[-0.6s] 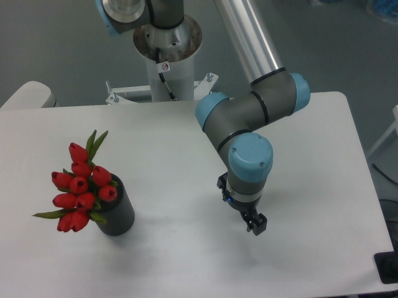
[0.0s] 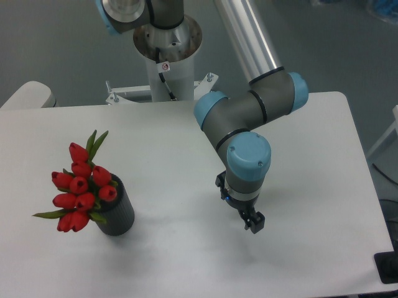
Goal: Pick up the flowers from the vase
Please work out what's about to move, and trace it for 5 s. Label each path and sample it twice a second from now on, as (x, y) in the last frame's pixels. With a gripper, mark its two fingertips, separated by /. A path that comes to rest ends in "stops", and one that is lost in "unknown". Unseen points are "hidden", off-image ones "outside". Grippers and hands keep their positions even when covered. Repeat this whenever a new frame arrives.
red tulip bouquet: (85, 192) (85, 192) (85, 192) (84, 192) (83, 192) (82, 192) (75, 193) (77, 192) (83, 185) (88, 171) (117, 158)
gripper: (248, 225)/(227, 197) (235, 222)/(214, 195) (210, 212)/(187, 185) (167, 210)/(143, 180) (134, 205)/(111, 173) (101, 203)/(81, 169) (85, 198)/(78, 184) (92, 197)/(88, 190) (92, 189)/(87, 182) (87, 177)/(82, 168) (106, 171)/(99, 162)

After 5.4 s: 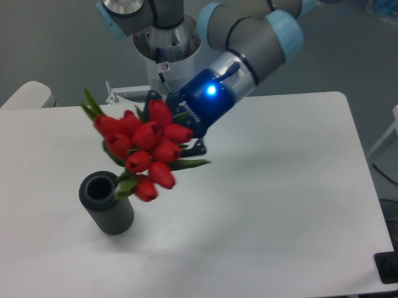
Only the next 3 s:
red tulip bouquet: (147, 149) (194, 165) (211, 198) (219, 210) (233, 216) (238, 217) (238, 218)
gripper: (141, 164)/(132, 155) (195, 180)/(185, 173) (219, 202)/(210, 197) (231, 203)/(224, 198) (244, 208)/(239, 204) (249, 210)/(244, 205) (249, 210)/(244, 205)

